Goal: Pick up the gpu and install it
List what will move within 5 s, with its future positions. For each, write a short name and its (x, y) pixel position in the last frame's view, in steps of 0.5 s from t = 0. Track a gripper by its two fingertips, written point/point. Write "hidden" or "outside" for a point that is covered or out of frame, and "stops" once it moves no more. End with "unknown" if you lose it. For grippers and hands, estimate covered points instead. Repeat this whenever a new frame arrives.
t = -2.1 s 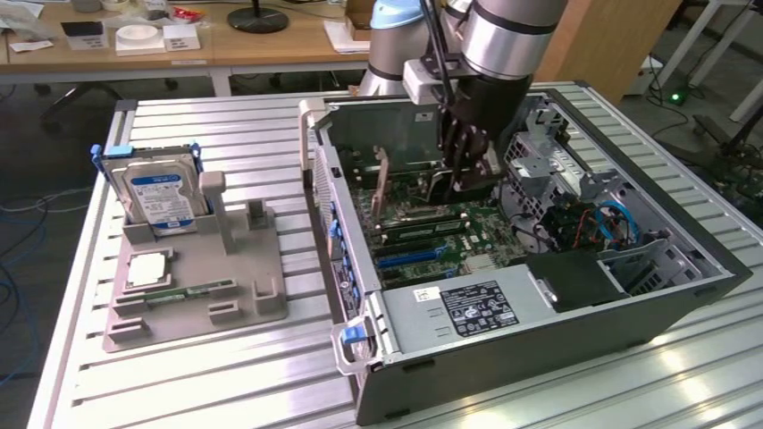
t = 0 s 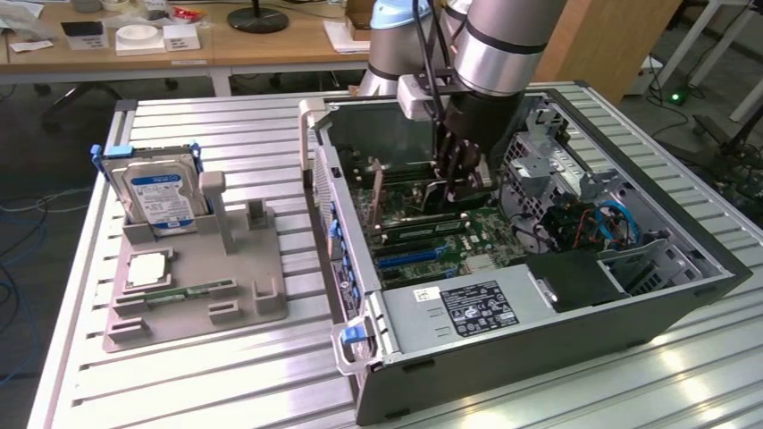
graphics card: (433, 189) (432, 190) (432, 192) (431, 193) (430, 193) (430, 193) (429, 195) (428, 198) (427, 201) (425, 205) (423, 209)
gripper: (440, 199)/(445, 209) (440, 200)/(445, 210) (440, 201)/(444, 211) (439, 201)/(444, 211) (438, 202)/(443, 212) (438, 202)/(443, 212) (438, 203)/(443, 213) (438, 205)/(443, 215) (436, 210)/(441, 220) (434, 213)/(438, 223) (433, 215)/(438, 225)

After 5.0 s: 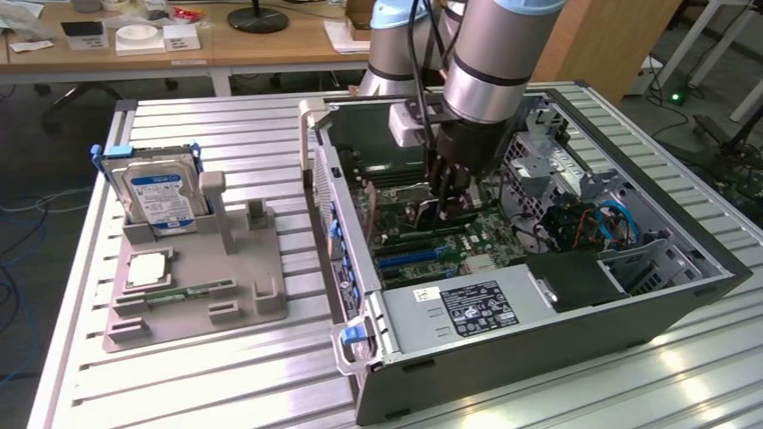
graphics card: (423, 209) (422, 211) (421, 214) (420, 217) (418, 219) (417, 220) (416, 222) (414, 224) (412, 225) stops
gripper: (433, 215)/(438, 225) (432, 217)/(437, 227) (430, 220)/(435, 230) (429, 223)/(434, 233) (428, 224)/(433, 235) (427, 226)/(431, 236) (426, 228)/(431, 238) (424, 229)/(429, 239) (423, 231)/(428, 241) stops

